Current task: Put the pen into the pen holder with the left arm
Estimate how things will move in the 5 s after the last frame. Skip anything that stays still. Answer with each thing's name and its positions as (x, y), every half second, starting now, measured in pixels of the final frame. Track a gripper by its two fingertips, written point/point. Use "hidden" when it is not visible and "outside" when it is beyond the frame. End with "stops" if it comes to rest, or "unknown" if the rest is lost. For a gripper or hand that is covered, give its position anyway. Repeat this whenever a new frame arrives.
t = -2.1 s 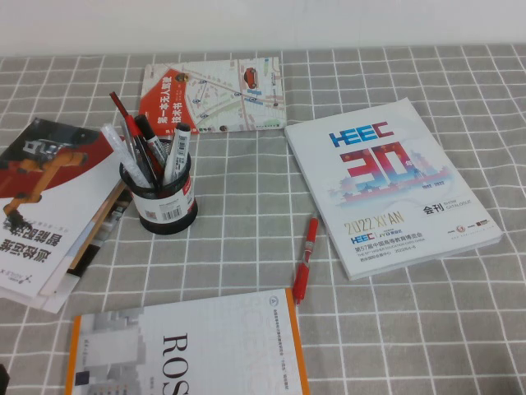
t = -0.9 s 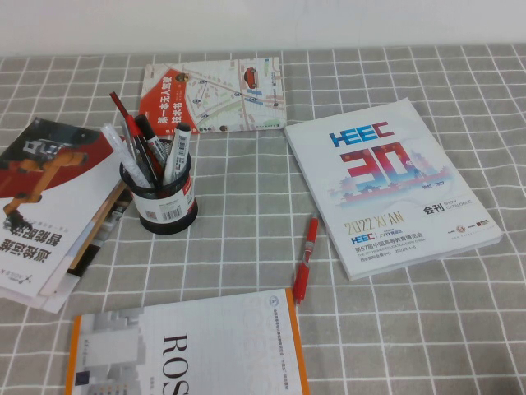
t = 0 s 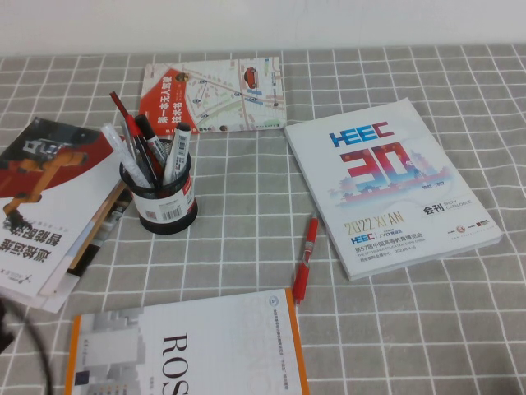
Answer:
red pen: (306, 258) (306, 258) (306, 258) (306, 258) (306, 258) (306, 258) (308, 228) (312, 176) (316, 125) (270, 99) (191, 89)
robot's left gripper: outside (96, 277)/(96, 277) (239, 246)/(239, 246) (289, 249)/(289, 249) (294, 236)/(316, 245) (294, 261)/(316, 271) (296, 264)/(308, 270) (302, 260)/(309, 263) (321, 151)/(327, 154) (267, 112)/(274, 116) (186, 111)/(194, 113)

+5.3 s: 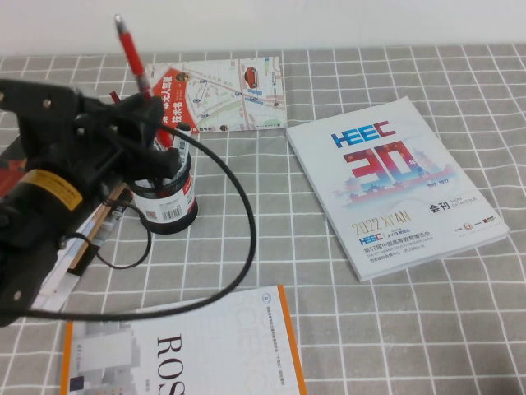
red pen: (143, 83) (146, 122) (141, 122) (142, 128) (146, 143) (149, 151) stops
robot's left gripper: (150, 103)/(157, 104) (151, 135)/(158, 136) (143, 133)/(150, 134) (144, 143)/(150, 144) (135, 142)/(160, 146) (113, 113)/(115, 113) (29, 191)/(29, 191) outside (1, 316)/(1, 316) outside outside

